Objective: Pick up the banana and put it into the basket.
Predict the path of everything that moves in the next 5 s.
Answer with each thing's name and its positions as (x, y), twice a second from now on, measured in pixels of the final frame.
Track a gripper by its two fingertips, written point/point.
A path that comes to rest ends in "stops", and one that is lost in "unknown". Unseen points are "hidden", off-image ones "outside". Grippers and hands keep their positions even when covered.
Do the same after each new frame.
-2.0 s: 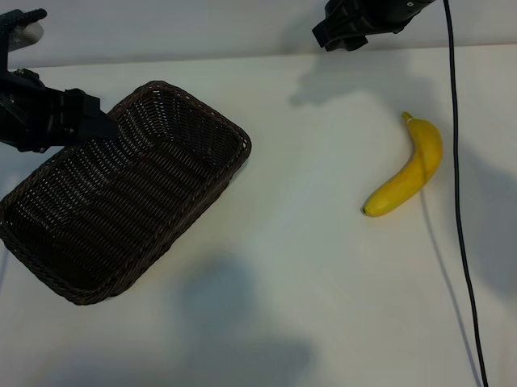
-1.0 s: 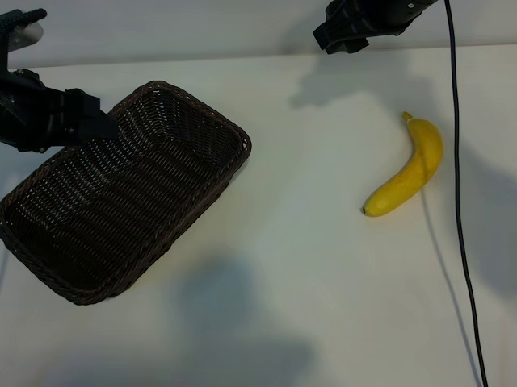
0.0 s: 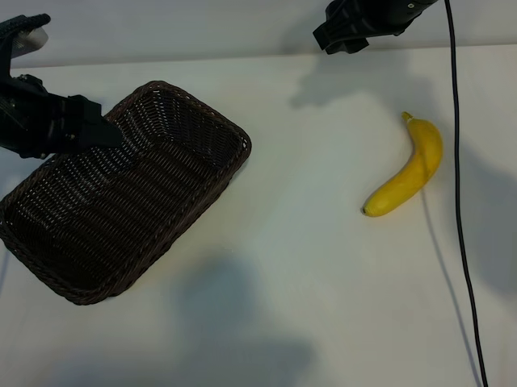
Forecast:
dark brown wicker basket: (125, 192) (125, 192) (125, 192) (125, 192) (125, 192) (125, 192) (133, 197) (159, 183) (162, 149) (169, 145) (190, 136)
robot's left gripper: (89, 145)/(120, 140) (31, 150)/(68, 134) (1, 239)/(40, 216) (15, 261)/(51, 237) (33, 267)/(66, 243) (42, 271)/(67, 252) (51, 262)/(62, 253) (60, 213)/(70, 208) (56, 160)/(67, 156) (74, 144)/(85, 142) (106, 142)/(115, 140)
robot's right gripper: (329, 45)/(361, 27) (329, 46)/(362, 28) (329, 46)/(362, 28) (331, 46)/(364, 28) (333, 50)/(365, 32) (333, 52)/(366, 33) (334, 55)/(367, 36) (336, 60)/(368, 42) stops

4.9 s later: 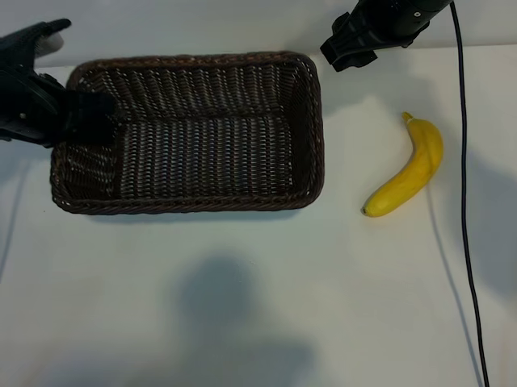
dark brown wicker basket: (190, 135) (194, 142) (198, 149) (211, 158) (205, 164) (207, 168) stops
robot's left gripper: (103, 139)/(112, 137) (113, 147)/(122, 145) (120, 152)/(128, 151) (134, 158)/(142, 157) (125, 162)/(134, 161) (129, 167)/(138, 165) (123, 172)/(152, 164) (124, 176)/(155, 168) (99, 170)/(132, 163) (82, 155)/(117, 148) (79, 131)/(115, 124)

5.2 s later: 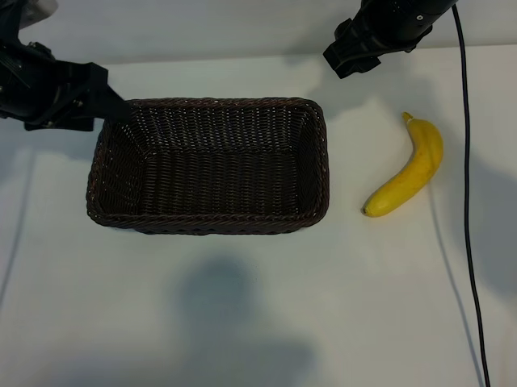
yellow banana: (413, 170) (413, 170) (413, 170) (413, 170) (413, 170) (413, 170) (413, 170) (416, 172) (419, 174) (422, 151) (426, 127)
robot's left gripper: (95, 122)/(128, 114) (107, 113)/(138, 105) stops
robot's right gripper: (340, 70)/(372, 51) (340, 69)/(372, 51) (339, 66)/(372, 49) (402, 74)/(442, 55) (429, 104)/(474, 94) (428, 127)/(472, 126) (419, 140)/(460, 140) (409, 163)/(447, 162) (412, 175)/(438, 175) (412, 175)/(439, 174) (421, 132)/(450, 131)

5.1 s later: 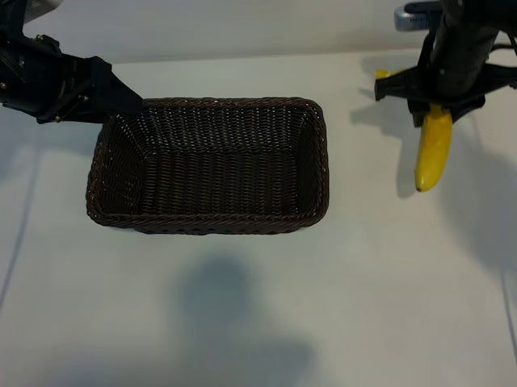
yellow banana: (427, 122) (411, 109) (368, 112) (319, 126) (282, 124) (266, 127) (255, 131) (245, 132) (235, 134) (223, 148) (218, 148)
robot's right gripper: (419, 123)/(448, 121) (403, 117)/(432, 114) (357, 105)/(387, 98) (308, 127)/(336, 117) (269, 127)/(293, 113) (262, 130)/(281, 112) (246, 137)/(260, 115) (236, 144)/(245, 120) (219, 139)/(228, 114) (210, 157)/(217, 134) (207, 154)/(213, 130)

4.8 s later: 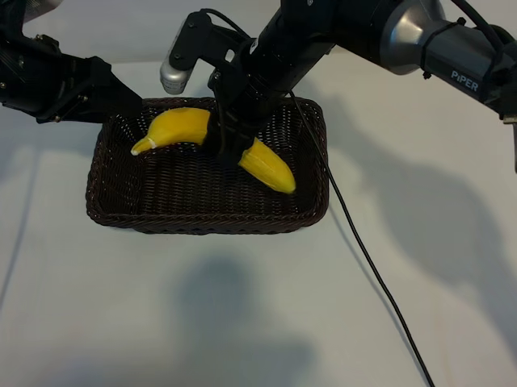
yellow banana: (218, 144) (219, 152) (221, 163) (221, 168) (228, 187) stops
robot's right gripper: (207, 152)/(214, 129) (208, 161)/(214, 138) (210, 171)/(216, 149) (210, 176)/(217, 154) (208, 179)/(219, 150) (211, 173)/(223, 145) (218, 134)/(235, 107) (238, 109)/(257, 82) (265, 111)/(285, 84) (299, 75)/(326, 50) (304, 54)/(334, 29)

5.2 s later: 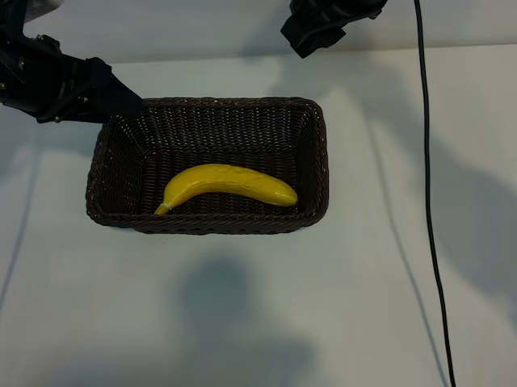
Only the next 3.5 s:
robot's right gripper: (299, 49)/(330, 24) (301, 56)/(333, 33) (313, 95)/(344, 74) (309, 96)/(340, 75) (300, 104)/(332, 85) (304, 118)/(335, 99) (308, 118)/(339, 98) (308, 118)/(339, 98)

